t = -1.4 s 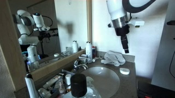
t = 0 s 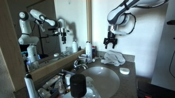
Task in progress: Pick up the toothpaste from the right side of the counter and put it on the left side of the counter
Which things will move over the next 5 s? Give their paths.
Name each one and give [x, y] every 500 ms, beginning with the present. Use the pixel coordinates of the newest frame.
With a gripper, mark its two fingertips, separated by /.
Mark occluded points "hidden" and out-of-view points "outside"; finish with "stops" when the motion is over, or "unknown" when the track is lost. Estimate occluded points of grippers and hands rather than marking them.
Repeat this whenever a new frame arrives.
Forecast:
gripper: [113, 49]/[107, 49] [103, 50]/[96, 48] [99, 51]/[93, 48] [99, 53]/[94, 49] [100, 57]/[95, 53] [98, 58]/[94, 54] [99, 60]/[95, 56] [98, 61]/[95, 57] [97, 61]/[94, 57] [95, 60]/[94, 58] [95, 59]/[95, 59]

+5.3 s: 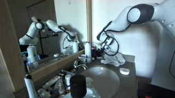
white toothpaste tube: [95, 57] [96, 56] [97, 54] [94, 55] [88, 58] [83, 60] [68, 64] [57, 71] [55, 81] [56, 86] [56, 87]
gripper: [96, 58]/[95, 58] [99, 56]/[99, 56] [99, 54]/[99, 54] [97, 53]/[96, 53] [95, 55]/[95, 54] [83, 59]/[83, 58] [68, 61]/[67, 60] [58, 69]/[58, 69] [55, 78]/[52, 75] [60, 76]/[52, 69] [66, 66]/[59, 59]

